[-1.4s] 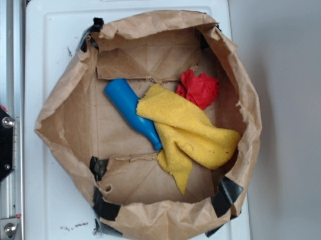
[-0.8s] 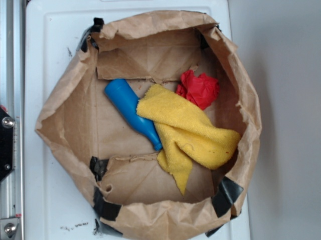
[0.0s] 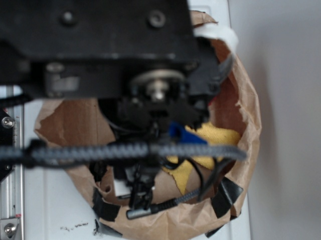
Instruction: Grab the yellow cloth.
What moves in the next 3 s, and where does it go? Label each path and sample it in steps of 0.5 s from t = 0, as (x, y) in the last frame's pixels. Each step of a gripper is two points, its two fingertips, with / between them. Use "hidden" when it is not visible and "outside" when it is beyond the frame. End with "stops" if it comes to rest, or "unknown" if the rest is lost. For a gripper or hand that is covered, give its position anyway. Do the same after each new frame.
robot gripper: (145, 145)/(166, 75) (128, 148)/(144, 81) (131, 154)/(141, 89) (164, 163)/(168, 98) (175, 166)/(180, 105) (180, 166)/(189, 111) (186, 167)/(197, 118)

